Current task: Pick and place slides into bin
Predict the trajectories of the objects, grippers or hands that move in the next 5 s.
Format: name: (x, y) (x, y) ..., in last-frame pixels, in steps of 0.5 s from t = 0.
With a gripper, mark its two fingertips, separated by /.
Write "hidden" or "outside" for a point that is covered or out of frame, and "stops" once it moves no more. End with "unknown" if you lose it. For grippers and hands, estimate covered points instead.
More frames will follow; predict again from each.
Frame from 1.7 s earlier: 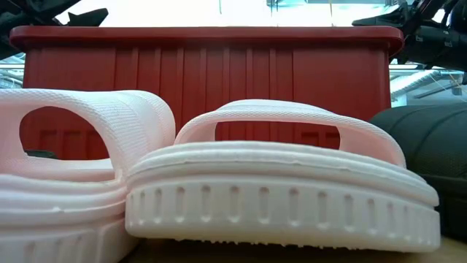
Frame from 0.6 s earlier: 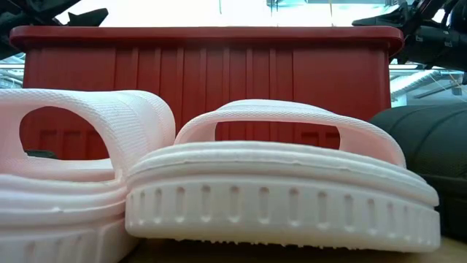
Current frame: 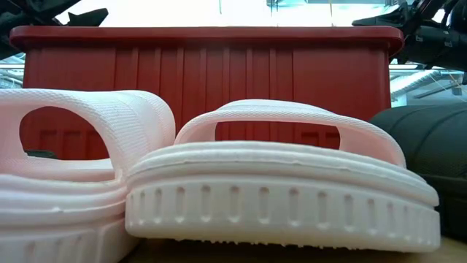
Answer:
left gripper: (107, 10)/(83, 0) (107, 10)/(83, 0) (107, 10)/(83, 0) (107, 10)/(83, 0) (107, 10)/(83, 0) (111, 17)/(91, 0) (112, 20)/(98, 1) outside outside outside outside
right gripper: (352, 23)/(355, 25) (352, 23)/(355, 25) (352, 23)/(355, 25) (352, 23)/(355, 25) (352, 23)/(355, 25) (352, 23)/(355, 25) (352, 20)/(354, 23) (357, 20)/(360, 23) (363, 19)/(367, 23) (363, 12)/(368, 15) outside

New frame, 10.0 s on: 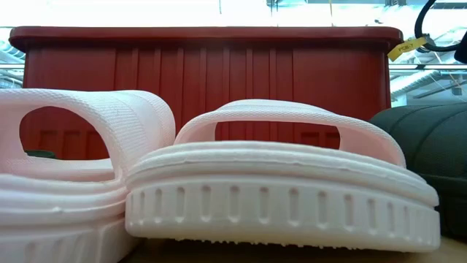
black slide sandal: hidden hidden hidden hidden hidden (366, 1) hidden (336, 4) (318, 15) (311, 40) hidden
right gripper: outside outside outside outside outside outside outside outside outside (308, 36)/(321, 45) (301, 65)/(314, 71)

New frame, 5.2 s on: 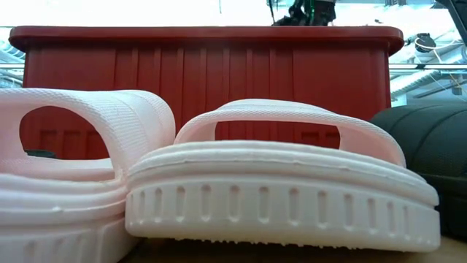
red plastic bin: (207, 108) (207, 108) (212, 107) (219, 107) (225, 107) (228, 106) stops
right gripper: (298, 77)/(311, 82) (299, 106)/(312, 111) (306, 121)/(320, 126) (313, 127)/(326, 131) (320, 133)/(333, 137) (322, 134)/(335, 138) (323, 134)/(336, 139) (323, 134)/(336, 139) (315, 131)/(335, 135) (303, 124)/(333, 129) (293, 121)/(336, 126)

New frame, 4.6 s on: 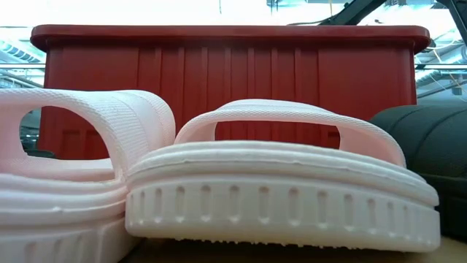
right gripper: (299, 123)/(333, 127) (292, 119)/(334, 123) (289, 109)/(326, 111) (285, 99)/(319, 100) (282, 86)/(312, 85) (281, 70)/(305, 66) (282, 56)/(300, 50) (283, 16)/(298, 27) outside outside outside

